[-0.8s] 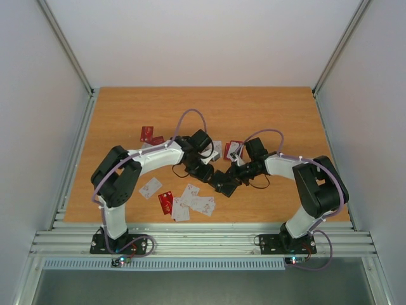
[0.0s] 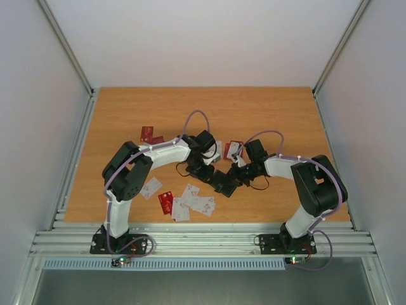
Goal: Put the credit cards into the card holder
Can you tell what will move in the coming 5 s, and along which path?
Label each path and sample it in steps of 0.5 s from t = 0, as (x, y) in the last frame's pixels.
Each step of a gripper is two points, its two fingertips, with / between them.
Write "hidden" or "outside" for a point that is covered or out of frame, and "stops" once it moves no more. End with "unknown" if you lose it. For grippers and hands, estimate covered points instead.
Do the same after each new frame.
robot's left gripper: (205, 180)/(211, 183) (210, 179)/(216, 182) (214, 180)/(219, 183) stops

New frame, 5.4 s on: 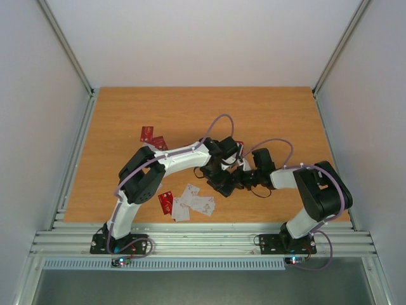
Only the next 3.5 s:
robot's left gripper: (214, 183)/(218, 187) (205, 176)/(213, 183) (164, 141)/(187, 152) (128, 147)/(152, 156) (116, 154)/(140, 158) (112, 144)/(135, 144) (114, 140)/(137, 139) (117, 139)/(139, 138)
robot's right gripper: (223, 182)/(224, 182) (223, 169)/(230, 173) (235, 133)/(257, 134) (266, 126)/(294, 128) (267, 150)/(293, 148) (267, 149)/(290, 150) (265, 139)/(286, 139) (265, 139)/(287, 139)

